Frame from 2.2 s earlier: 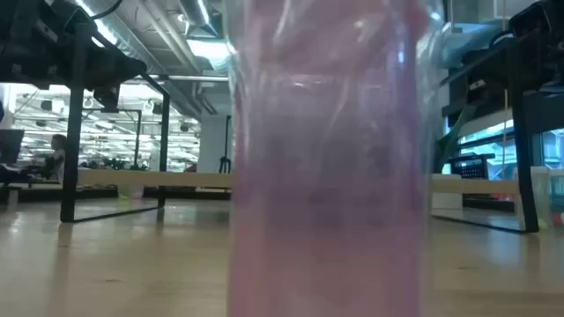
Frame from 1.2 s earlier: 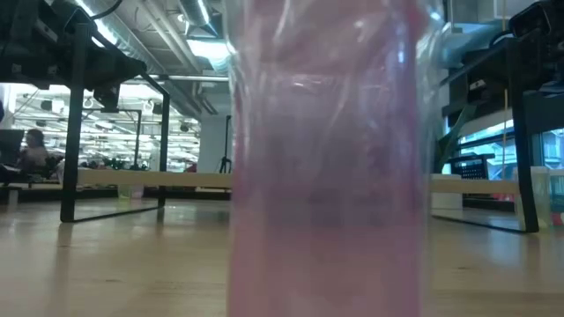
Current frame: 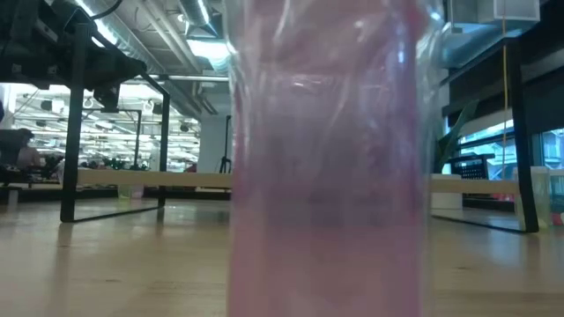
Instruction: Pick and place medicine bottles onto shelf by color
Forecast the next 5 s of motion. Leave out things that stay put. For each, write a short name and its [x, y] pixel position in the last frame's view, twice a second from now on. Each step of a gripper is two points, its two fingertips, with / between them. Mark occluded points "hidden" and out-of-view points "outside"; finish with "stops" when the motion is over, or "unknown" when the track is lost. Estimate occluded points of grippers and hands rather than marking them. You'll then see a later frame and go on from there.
robot's left gripper: [145, 68]/[144, 68] [144, 68]/[144, 68] [144, 68]/[144, 68] [140, 37]/[140, 37] outside outside outside outside stops
robot's right gripper: outside outside outside outside outside outside outside outside/[435, 2] outside [546, 27]/[513, 49] [557, 91]/[524, 105]

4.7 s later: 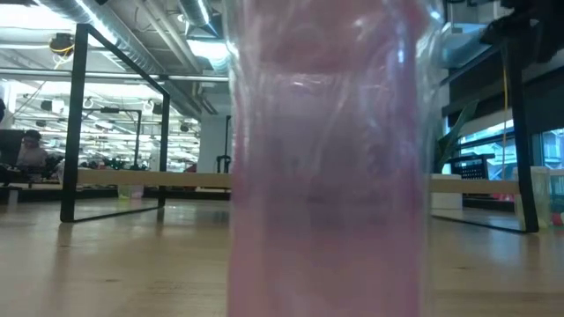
robot's right gripper: [548, 54]/[516, 72] [557, 105]/[523, 118] outside/[543, 143] outside/[543, 155] outside/[546, 161] outside/[541, 161] outside/[536, 133] outside/[559, 150] outside/[552, 150] outside/[556, 160] outside/[553, 167]

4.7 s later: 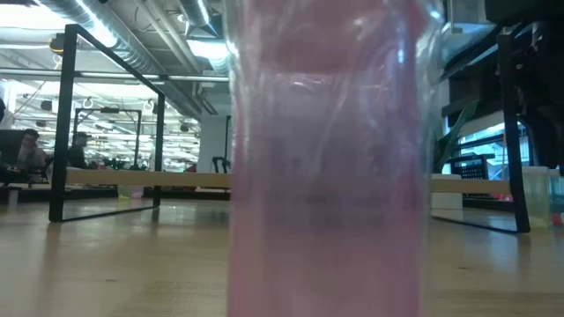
blue translucent medicine bottle: [560, 198] [560, 198] [560, 198] [560, 198] [560, 198] [560, 198] [561, 192] [556, 161] [544, 92] [471, 37] hidden
robot's right gripper: outside/[553, 165] outside/[553, 168] outside/[553, 174] outside/[557, 175] outside/[558, 176] outside/[558, 176] outside/[558, 168] outside [555, 66]/[547, 72] [477, 7]/[473, 16] [375, 4]/[373, 11]

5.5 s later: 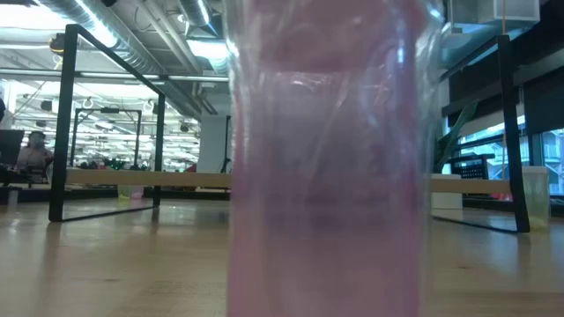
robot's right gripper: [359, 63]/[355, 68] [360, 106]/[354, 108] [370, 136]/[363, 137] [367, 142]/[362, 142] [367, 142]/[361, 143] [367, 142]/[361, 143] [367, 142]/[360, 142] [368, 142]/[361, 142] [375, 142]/[367, 142] [386, 136]/[377, 137] [378, 101]/[369, 104]

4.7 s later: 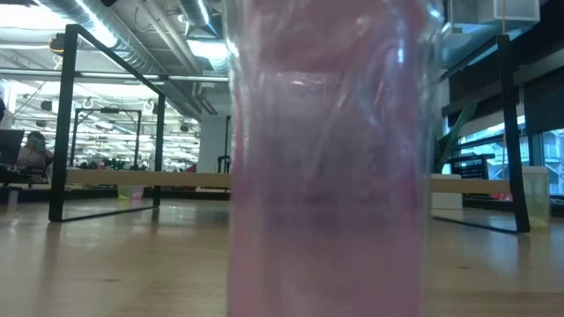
robot's right gripper: [385, 125]/[376, 127] [369, 66]/[360, 74] outside/[369, 5] outside outside outside outside outside outside outside outside

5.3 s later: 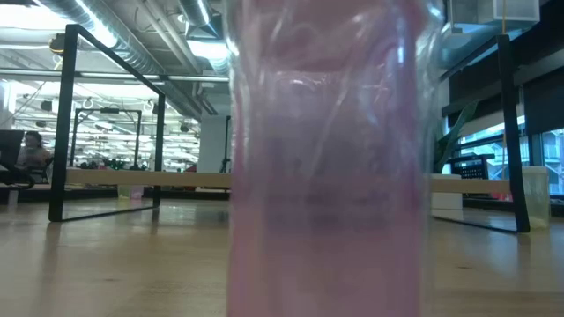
pink translucent medicine bottle: [330, 158] [330, 158] [330, 158] [330, 158] [330, 158] [330, 158] [330, 158] [327, 158] [322, 158] [306, 155] [275, 141]
robot's right gripper: outside outside outside outside/[281, 66] outside/[254, 39] outside/[231, 68] outside/[236, 96] outside/[251, 83] outside/[248, 81] outside/[253, 81] outside

